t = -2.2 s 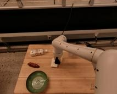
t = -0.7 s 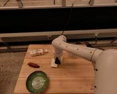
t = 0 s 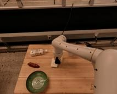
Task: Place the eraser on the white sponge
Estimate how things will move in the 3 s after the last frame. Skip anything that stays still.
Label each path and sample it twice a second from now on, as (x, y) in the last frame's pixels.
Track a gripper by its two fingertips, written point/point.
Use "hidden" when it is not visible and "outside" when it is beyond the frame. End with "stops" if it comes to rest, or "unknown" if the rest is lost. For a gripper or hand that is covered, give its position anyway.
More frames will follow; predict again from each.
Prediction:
black eraser: (58, 60) (58, 60) (58, 60) (56, 61) (54, 62) stops
robot's right gripper: (57, 61)/(56, 61) (57, 61)/(56, 61) (58, 61)/(56, 61) (57, 63)/(53, 62) (59, 64)/(49, 61) (60, 64)/(49, 60) (60, 62)/(49, 58)

